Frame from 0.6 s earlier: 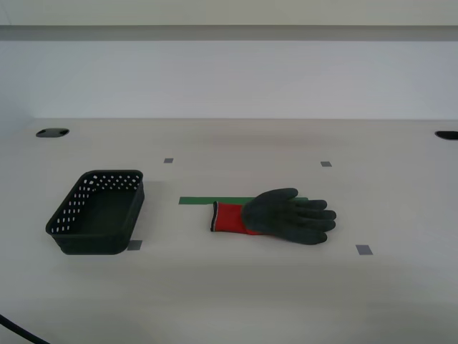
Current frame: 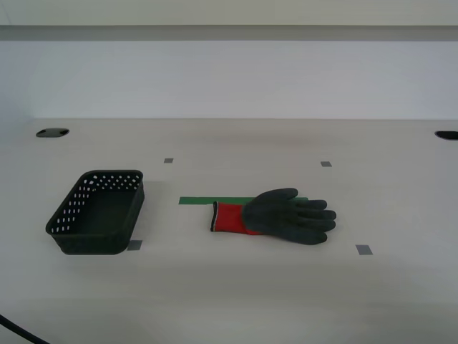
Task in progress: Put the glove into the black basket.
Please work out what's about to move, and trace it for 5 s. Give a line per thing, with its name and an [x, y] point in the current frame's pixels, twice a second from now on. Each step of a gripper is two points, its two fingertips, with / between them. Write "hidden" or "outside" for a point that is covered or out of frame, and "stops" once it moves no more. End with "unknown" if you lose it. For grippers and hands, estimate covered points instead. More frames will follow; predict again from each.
dark work glove with red cuff: [276, 218] [276, 218] [276, 218] [276, 218] [276, 218] [276, 218] [276, 218] [274, 217] [272, 214] [268, 195] [246, 142]
robot's left gripper: outside outside outside [232, 81]/[232, 81] [279, 115]/[279, 115] [289, 171]/[289, 171] [283, 181]/[286, 183] [264, 193]/[276, 202] [265, 204]/[269, 207] [282, 169]/[282, 169] [260, 110]/[260, 110]

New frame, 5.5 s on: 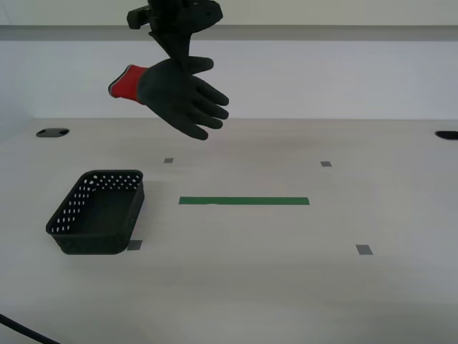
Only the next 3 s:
dark work glove with red cuff: [175, 95] [92, 143] [82, 166] [82, 196] [83, 197] stops
robot's left gripper: [184, 72]/[184, 72] [102, 118]/[102, 118] [86, 132]/[86, 132] [96, 177]/[96, 177] [80, 163]/[103, 164] [85, 121]/[85, 121] [86, 120]/[86, 120]

